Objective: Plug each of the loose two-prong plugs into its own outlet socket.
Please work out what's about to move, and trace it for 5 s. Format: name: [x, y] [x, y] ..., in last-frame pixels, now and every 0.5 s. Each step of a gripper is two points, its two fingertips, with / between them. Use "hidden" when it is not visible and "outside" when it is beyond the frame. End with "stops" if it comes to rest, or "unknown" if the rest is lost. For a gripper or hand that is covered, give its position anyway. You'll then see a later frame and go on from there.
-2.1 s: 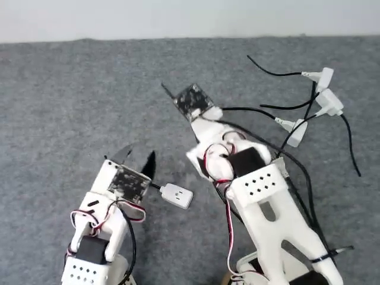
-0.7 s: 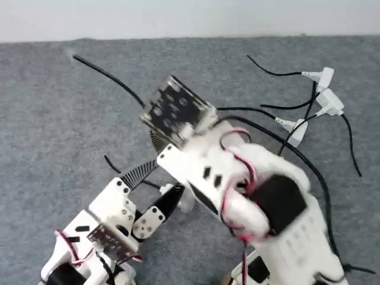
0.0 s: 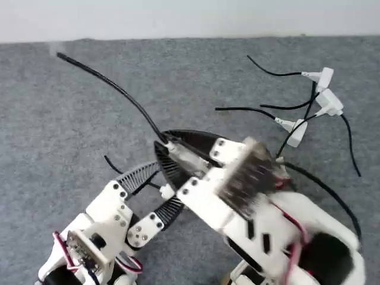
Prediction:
white two-prong plug with black cord: [172, 148] [175, 158] [173, 169] [174, 175] [180, 173] [184, 172] [194, 164] [193, 159] [190, 156] stops
left gripper: [166, 162]/[189, 191] [166, 166]/[191, 193] [163, 165]/[194, 186] [162, 160]/[191, 183] [165, 155]/[185, 184] [169, 155]/[189, 180] [169, 154]/[191, 178] [135, 141]/[158, 154] [92, 124]/[117, 124] [62, 125]/[87, 120] [58, 129]/[82, 123]
right gripper: [154, 141]/[162, 132] [156, 150]/[163, 141] [154, 164]/[160, 154] [159, 176]/[164, 167] [171, 181]/[176, 175] [178, 181]/[186, 167] [187, 170]/[196, 157] [189, 171]/[200, 159] [189, 177]/[203, 163] [200, 168]/[215, 157] [192, 164]/[208, 154]

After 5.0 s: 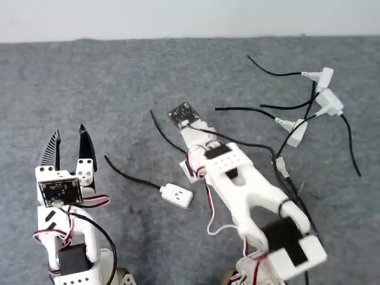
white two-prong plug with black cord: [190, 156] [187, 157] [184, 158] [184, 159] [186, 161] [189, 164] [191, 143] [193, 107] [188, 100] [189, 99] [182, 92]
white outlet socket with black cord: hidden hidden hidden hidden hidden hidden hidden [185, 116] [179, 118] [199, 145] [199, 144]
left gripper: [58, 129]/[82, 123] [61, 129]/[85, 124] [64, 129]/[88, 124] [65, 129]/[89, 124] [65, 129]/[89, 124] [65, 129]/[89, 124] [73, 129]/[97, 125] [86, 129]/[109, 128] [89, 129]/[112, 128] [97, 130]/[120, 130] [121, 130]/[144, 134]
right gripper: [192, 164]/[208, 154] [190, 164]/[204, 155] [187, 164]/[199, 156] [187, 165]/[198, 157] [188, 167]/[197, 160] [190, 168]/[197, 162] [189, 146]/[196, 140] [187, 107]/[194, 102] [179, 98]/[187, 92] [182, 99]/[190, 93] [174, 90]/[182, 84]

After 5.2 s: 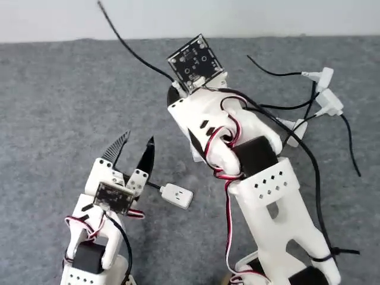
white two-prong plug with black cord: [179, 89] [156, 82] [145, 98] [146, 110] [146, 109] [147, 107] [148, 110] [150, 117] [149, 124] [149, 131] [150, 136]
left gripper: [130, 131]/[153, 136] [130, 118]/[157, 124] [144, 122]/[168, 140] [141, 123]/[167, 142] [141, 123]/[167, 144] [146, 130]/[174, 151] [146, 130]/[173, 151] [143, 126]/[168, 149] [142, 128]/[167, 154] [141, 131]/[166, 158] [137, 127]/[160, 153]
right gripper: [171, 86]/[179, 81] [145, 80]/[154, 74] [136, 99]/[144, 93] [136, 107]/[144, 100] [135, 107]/[144, 100] [135, 105]/[144, 97] [136, 108]/[145, 100] [137, 114]/[146, 105] [136, 122]/[144, 112] [136, 130]/[143, 118] [140, 137]/[147, 123]

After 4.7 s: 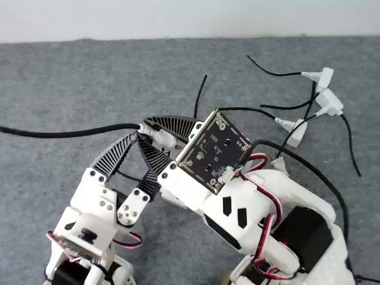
white two-prong plug with black cord: [150, 132] [151, 138] [164, 149] [165, 152] [183, 157] [185, 164] [183, 170] [180, 176] [179, 177] [178, 179] [181, 180]
left gripper: [140, 131]/[166, 157] [135, 125]/[157, 151] [131, 124]/[159, 134] [102, 126]/[130, 124] [85, 126]/[110, 123] [83, 126]/[106, 123] stops
right gripper: [137, 132]/[144, 119] [142, 140]/[149, 126] [154, 151]/[162, 140] [157, 154]/[165, 145] [175, 156]/[183, 150] [177, 162]/[185, 157] [175, 169]/[183, 164] [172, 175]/[180, 170] [170, 177]/[178, 172] [169, 178]/[177, 173] [173, 179]/[180, 174]

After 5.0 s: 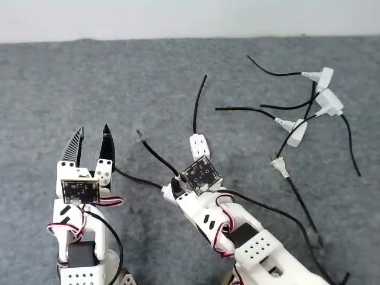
white two-prong plug with black cord: [181, 180] [181, 180] [181, 180] [181, 180] [181, 180] [181, 180] [181, 180] [180, 179] [179, 179] [179, 178] [178, 173]

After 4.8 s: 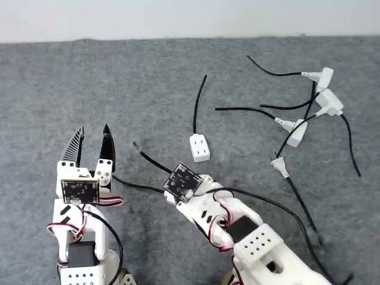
white two-prong plug with black cord: [179, 178] [176, 166] [172, 179] [169, 187] [178, 136] [161, 111] [153, 116] [159, 118] [162, 126] [165, 131] [168, 140]
left gripper: [83, 126]/[106, 123] [83, 126]/[106, 123] [84, 126]/[108, 123] [85, 125]/[109, 123] [108, 129]/[131, 130] [153, 138]/[175, 151] [161, 141]/[183, 160] [158, 137]/[180, 156] [159, 138]/[180, 157] [155, 135]/[177, 154] [153, 131]/[173, 151]
right gripper: [174, 180]/[182, 174] [172, 168]/[179, 162] [167, 180]/[174, 173] [163, 188]/[170, 181] [170, 136]/[178, 130] [151, 110]/[161, 102] [143, 115]/[152, 106] [148, 118]/[157, 109] [152, 125]/[160, 116] [156, 132]/[163, 121] [162, 140]/[168, 129]

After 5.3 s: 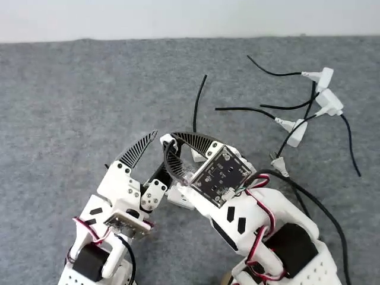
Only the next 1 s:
white two-prong plug with black cord: [169, 145] [183, 146] [196, 147]
left gripper: [157, 130]/[176, 152] [124, 132]/[145, 143] [91, 134]/[113, 134]
right gripper: [164, 142]/[170, 134] [178, 146]/[185, 138] [192, 150]/[199, 143]

